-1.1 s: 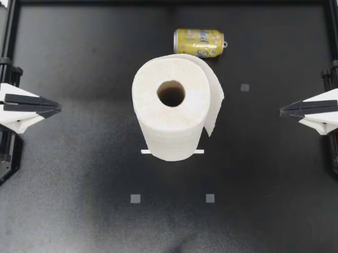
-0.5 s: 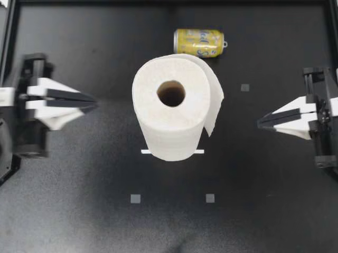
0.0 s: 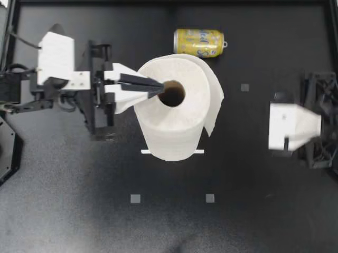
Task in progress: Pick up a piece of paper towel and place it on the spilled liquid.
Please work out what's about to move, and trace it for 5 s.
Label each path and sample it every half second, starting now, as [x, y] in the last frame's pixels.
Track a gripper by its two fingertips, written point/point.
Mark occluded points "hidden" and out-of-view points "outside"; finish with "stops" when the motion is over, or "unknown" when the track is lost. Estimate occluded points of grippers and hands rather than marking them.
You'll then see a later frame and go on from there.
white paper towel sheet: [207, 95] [207, 95] [207, 95] [209, 95] [211, 95] [213, 95] [224, 98] [236, 101] [247, 101] [254, 91] [252, 71]
robot's left gripper: [154, 86]/[154, 91] [157, 89]/[157, 93] [157, 89]/[157, 93] [158, 89]/[158, 94] [159, 89]/[160, 94] [159, 90]/[159, 94] [157, 92]/[158, 97] [157, 94]/[158, 98] [158, 93]/[158, 97] [162, 89]/[163, 93] [164, 80]/[165, 85]
robot's right gripper: [284, 115]/[284, 113] [253, 135]/[255, 132] [234, 145]/[256, 109] [213, 128]/[242, 96] [205, 106]/[236, 77] [212, 92]/[218, 87] [222, 95]/[222, 95] [250, 102]/[250, 102] [280, 108]/[280, 108] [282, 77]/[282, 77] [276, 60]/[276, 60]

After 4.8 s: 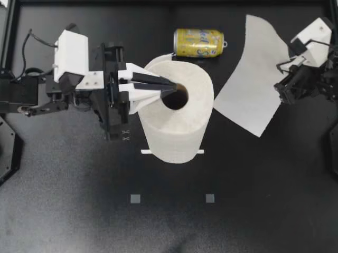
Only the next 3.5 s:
white paper towel sheet: [255, 78] [249, 61] [249, 50] [249, 53] stops
robot's left gripper: [166, 85]/[166, 90] [158, 77]/[159, 82] [153, 77]/[154, 82] [153, 78]/[154, 83] [150, 82]/[150, 87] [135, 93]/[135, 98] [119, 101]/[119, 105] [119, 100]/[119, 105]
robot's right gripper: [282, 66]/[282, 66] [267, 45]/[267, 45] [259, 35]/[261, 33] [265, 36]/[291, 17] [270, 56]/[296, 31] [278, 105]/[281, 92] [292, 126]/[291, 122] [298, 126]/[297, 122]

